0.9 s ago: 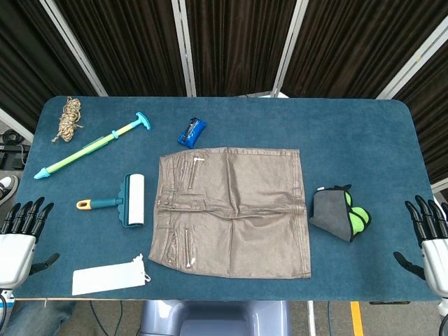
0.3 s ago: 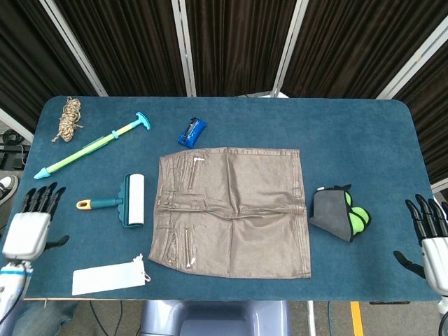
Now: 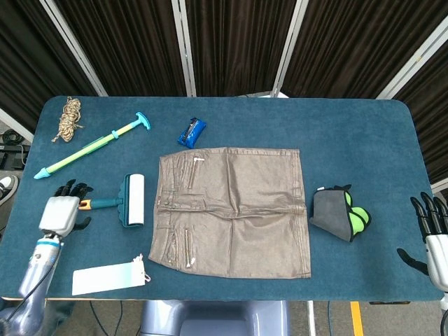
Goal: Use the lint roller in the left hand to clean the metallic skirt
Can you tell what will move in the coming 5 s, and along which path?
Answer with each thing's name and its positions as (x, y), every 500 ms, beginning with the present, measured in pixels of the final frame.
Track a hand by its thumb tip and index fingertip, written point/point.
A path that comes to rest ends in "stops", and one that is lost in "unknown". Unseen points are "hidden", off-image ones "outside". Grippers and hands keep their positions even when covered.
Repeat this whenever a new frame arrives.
teal lint roller: (122, 202) (122, 202) (122, 201) (128, 197) (156, 197) (194, 216) (211, 228) (190, 212) (171, 200) (186, 212) (210, 227)
left robot hand: (90, 218)/(92, 189) (103, 211)/(106, 189) (111, 207)/(113, 195) (115, 202)/(119, 189) (139, 198)/(147, 183) (181, 213)/(192, 200) (200, 223)/(212, 212) (179, 209)/(190, 197) (159, 198)/(169, 186) (175, 210)/(184, 198) (199, 225)/(209, 213)
right robot hand: (398, 249)/(411, 197) (401, 248)/(416, 196) (402, 247)/(417, 195) (404, 245)/(419, 193) (409, 243)/(427, 191) (419, 241)/(440, 190) (422, 241)/(445, 190) (421, 242)/(442, 190) (419, 242)/(439, 191) (421, 242)/(442, 191) (423, 242)/(445, 191)

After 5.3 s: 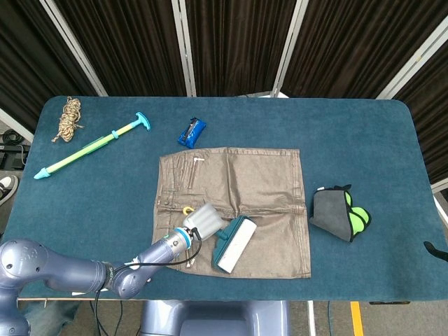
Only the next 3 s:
teal lint roller: (225, 236) (202, 224) (188, 216) (201, 224) (208, 229) (173, 209) (133, 197)
left robot hand: (214, 233)/(223, 222) (185, 217)/(194, 205) (165, 206)/(174, 194) (178, 214)/(186, 202) (186, 220)/(194, 208) (148, 198)/(155, 186) (94, 192)/(101, 178)
right robot hand: (424, 242)/(447, 191) (421, 243)/(441, 191) (418, 243)/(438, 192) (420, 242)/(440, 191) (420, 243)/(441, 192) (416, 244)/(435, 192) (409, 245)/(426, 194)

